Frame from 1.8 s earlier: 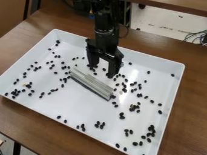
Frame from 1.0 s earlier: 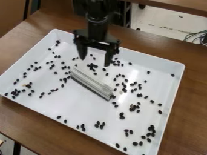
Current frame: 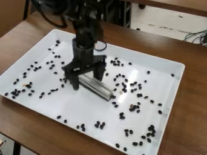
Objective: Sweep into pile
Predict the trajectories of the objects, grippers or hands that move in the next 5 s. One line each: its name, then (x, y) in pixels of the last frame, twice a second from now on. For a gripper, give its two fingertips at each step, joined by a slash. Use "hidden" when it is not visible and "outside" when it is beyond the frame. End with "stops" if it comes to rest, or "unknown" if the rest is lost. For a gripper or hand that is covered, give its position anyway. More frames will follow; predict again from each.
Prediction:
silver aluminum bar: (92, 83) (88, 81) (84, 78) (75, 73) (44, 59) (40, 59) (43, 60) (70, 66) (112, 82) (119, 87) (100, 81)
black beans: (94, 91) (94, 91) (94, 91) (94, 91) (94, 91) (94, 91) (95, 91) (98, 93) (108, 98) (116, 102) (120, 104)
black robot gripper: (76, 90)/(98, 83) (75, 86)/(94, 82) (74, 83)/(91, 81) (67, 77)/(81, 78) (37, 60)/(48, 66) (36, 59)/(45, 65) (39, 60)/(48, 66) (65, 67)/(75, 73) (106, 84)/(118, 90) (112, 89)/(124, 96) (93, 81)/(104, 88)

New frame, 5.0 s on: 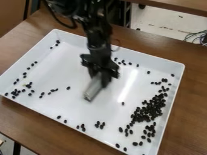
silver aluminum bar: (100, 81) (62, 67) (48, 57) (56, 57) (64, 57) (76, 59) (107, 70) (132, 83) (146, 98) (135, 120) (116, 117)
black beans: (120, 104) (120, 104) (120, 104) (120, 104) (120, 104) (120, 104) (121, 105) (122, 105) (122, 108) (117, 119) (116, 121)
black robot gripper: (93, 81)/(104, 88) (55, 69)/(68, 72) (42, 60)/(54, 61) (51, 59)/(61, 62) (60, 58)/(68, 63) (73, 59)/(78, 66) (103, 71)/(108, 78) (128, 84)/(133, 92) (141, 97)/(147, 106) (131, 121)/(137, 131) (112, 118)/(119, 127)

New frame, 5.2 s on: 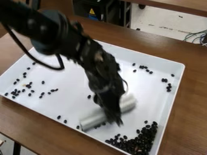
silver aluminum bar: (108, 113) (71, 84) (46, 67) (34, 71) (32, 80) (61, 90) (106, 106) (137, 116) (114, 101) (107, 94) (107, 86)
black beans: (116, 121) (116, 121) (116, 121) (116, 121) (116, 122) (118, 123) (121, 124) (123, 125) stops
black robot gripper: (104, 114)/(111, 123) (68, 84)/(76, 91) (42, 67)/(50, 73) (32, 72)/(40, 78) (29, 80)/(38, 86) (58, 91)/(67, 98) (102, 107)/(111, 115) (132, 116)/(142, 125) (108, 102)/(120, 107) (103, 94)/(115, 98) (102, 86)/(114, 90)

